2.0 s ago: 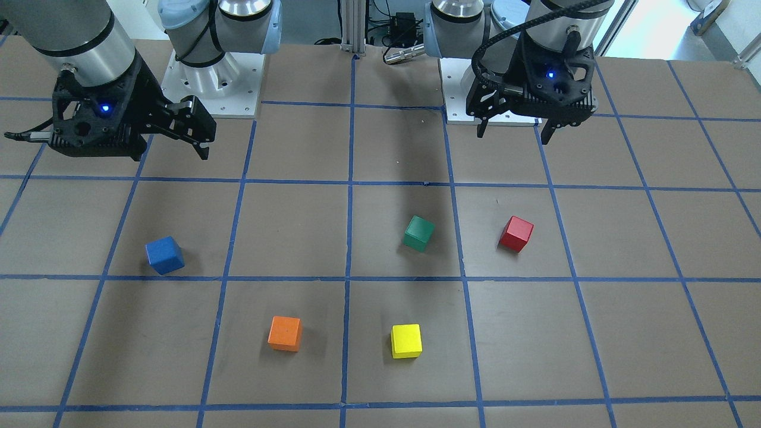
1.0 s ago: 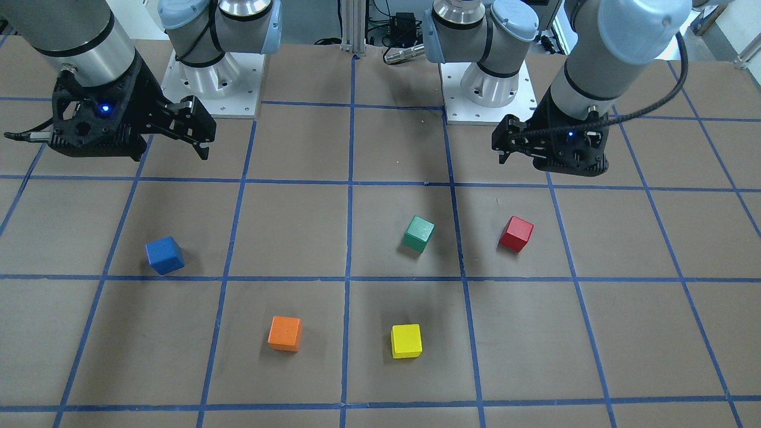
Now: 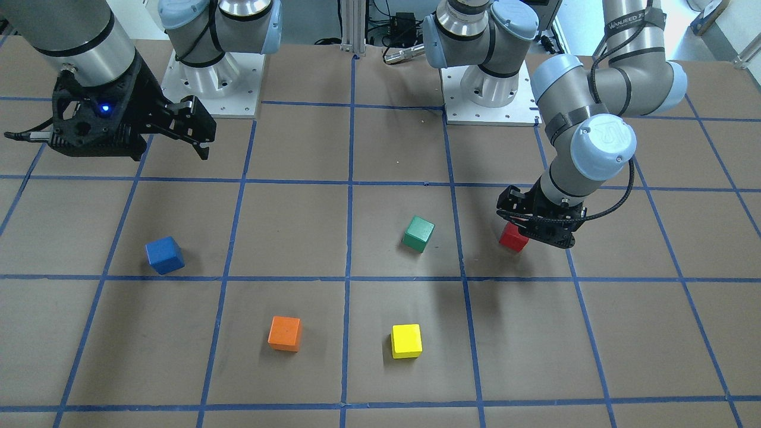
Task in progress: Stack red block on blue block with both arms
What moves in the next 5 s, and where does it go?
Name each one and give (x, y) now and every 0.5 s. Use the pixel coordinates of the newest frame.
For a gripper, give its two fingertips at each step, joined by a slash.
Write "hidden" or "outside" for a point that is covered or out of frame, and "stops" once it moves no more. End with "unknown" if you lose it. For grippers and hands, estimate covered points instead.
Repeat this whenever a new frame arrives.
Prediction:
red block: (516, 233) (516, 233) (515, 235) (503, 240) (463, 246) (418, 258) (372, 273) (346, 282) stops
robot's left gripper: (546, 228)/(505, 215) (538, 236)/(501, 220) (530, 241)/(501, 228) (522, 243)/(501, 233) (487, 247)/(463, 240) (409, 252)/(383, 248) (362, 270)/(336, 267) (358, 279)/(334, 276) (365, 278)/(330, 274) (426, 257)/(377, 247) (513, 206)/(457, 195)
robot's right gripper: (205, 156)/(144, 157) (205, 155)/(144, 157) (206, 156)/(145, 157) (206, 156)/(146, 157) (206, 156)/(145, 157) (205, 156)/(144, 158) (193, 157)/(130, 156) (189, 160)/(126, 158) (186, 172)/(122, 170) (188, 193)/(126, 191) (228, 231)/(169, 235)

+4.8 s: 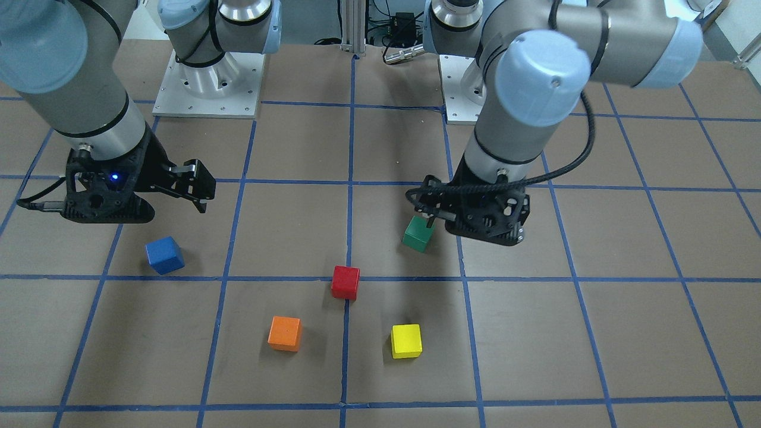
red block: (346, 282) (346, 282) (346, 282) (346, 282) (346, 282) (338, 280) (315, 276) (292, 271) (238, 258) (157, 237) (150, 243)
robot's left gripper: (482, 235)/(429, 224) (528, 183)/(469, 173) (538, 160)/(480, 151) (539, 154)/(480, 145) stops
robot's right gripper: (203, 209)/(143, 209) (270, 260)/(213, 265) (323, 282)/(273, 283) (352, 286)/(305, 288) (368, 282)/(326, 285) (366, 282)/(332, 283) (358, 279)/(334, 280) (340, 273)/(312, 273) (254, 257)/(224, 257) (173, 235)/(142, 240) (161, 240)/(133, 250)

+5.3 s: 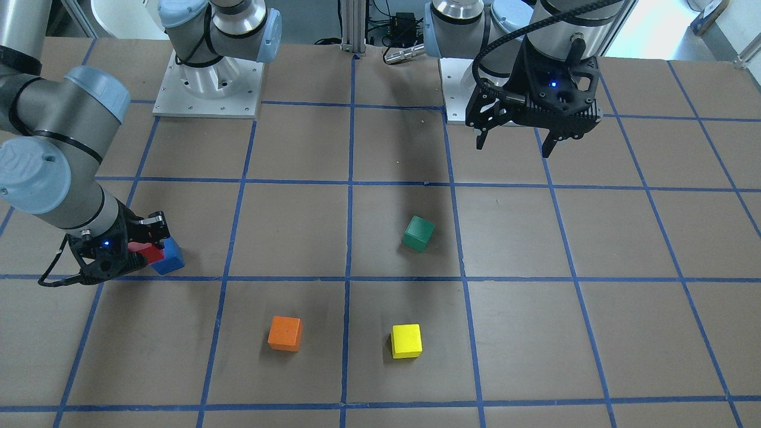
robot's right gripper: (161, 245)/(133, 255) (165, 246)/(137, 256) (170, 244)/(142, 253) (170, 244)/(142, 253) (170, 244)/(141, 254) (174, 241)/(127, 256) (153, 221)/(97, 232) (159, 184)/(96, 187) (202, 177)/(141, 175) (242, 172)/(184, 170) (220, 168)/(162, 164)

